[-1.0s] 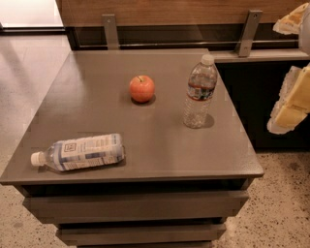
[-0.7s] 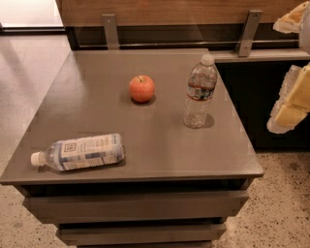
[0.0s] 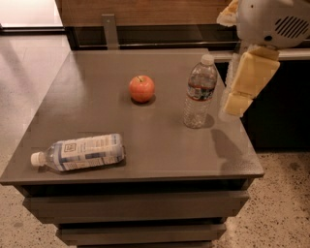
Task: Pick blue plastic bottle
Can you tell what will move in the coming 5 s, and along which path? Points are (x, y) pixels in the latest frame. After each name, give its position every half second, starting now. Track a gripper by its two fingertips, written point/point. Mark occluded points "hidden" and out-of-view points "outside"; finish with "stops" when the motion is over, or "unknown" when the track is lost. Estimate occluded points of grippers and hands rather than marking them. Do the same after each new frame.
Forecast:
blue-labeled plastic bottle: (80, 153) (80, 153) (80, 153) (80, 153) (80, 153) (80, 153) (80, 153) (80, 153) (80, 153) (76, 151) (71, 150)
robot gripper: (227, 118)/(219, 20) (206, 117)/(192, 16) (197, 117)/(181, 18) (181, 120)/(162, 30) (159, 125)/(135, 50) (135, 137)/(115, 72) (127, 142)/(107, 79) (113, 152)/(96, 94) (98, 162)/(84, 109) (93, 163)/(83, 129) (91, 162)/(83, 137)

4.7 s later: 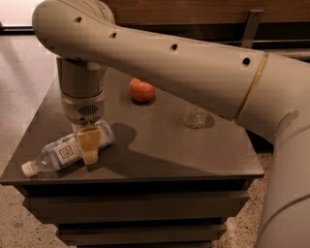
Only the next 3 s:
blue-labeled plastic bottle: (71, 149) (71, 150) (70, 149) (69, 143) (67, 132) (69, 119) (70, 107)
robot gripper: (91, 162)/(82, 136) (90, 162)/(83, 137) (90, 160)/(82, 136) (89, 155)/(82, 130) (89, 145)/(81, 119) (90, 133)/(82, 107) (91, 121)/(83, 95)

